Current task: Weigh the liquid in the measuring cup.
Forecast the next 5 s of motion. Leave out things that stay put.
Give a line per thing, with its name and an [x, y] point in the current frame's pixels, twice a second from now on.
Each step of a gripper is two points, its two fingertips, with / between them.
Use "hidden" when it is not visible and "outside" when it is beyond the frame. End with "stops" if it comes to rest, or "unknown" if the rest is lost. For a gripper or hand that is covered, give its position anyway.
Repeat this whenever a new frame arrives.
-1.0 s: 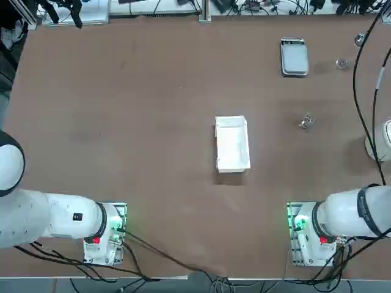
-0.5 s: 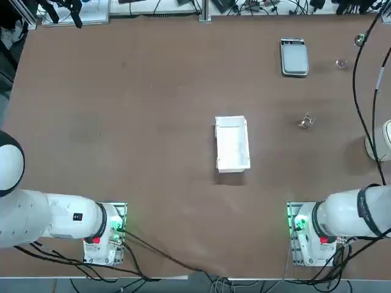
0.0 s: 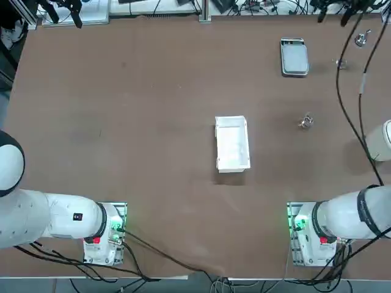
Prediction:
right gripper: [320, 22]/[343, 26] [299, 43]/[318, 50] [298, 71]/[312, 70] [297, 99]/[307, 90] [297, 116]/[305, 102] [300, 122]/[306, 108] [302, 127]/[309, 114] [304, 127]/[310, 116] stops

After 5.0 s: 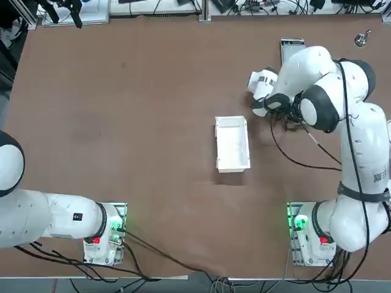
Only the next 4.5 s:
right gripper: [304, 125]/[308, 117] [301, 102]/[306, 95] [298, 79]/[305, 74] [296, 65]/[303, 60] [294, 59]/[302, 54] [293, 57]/[301, 52] [291, 57]/[303, 50] [282, 48]/[294, 40] [288, 24]/[305, 20] [306, 14]/[327, 13]

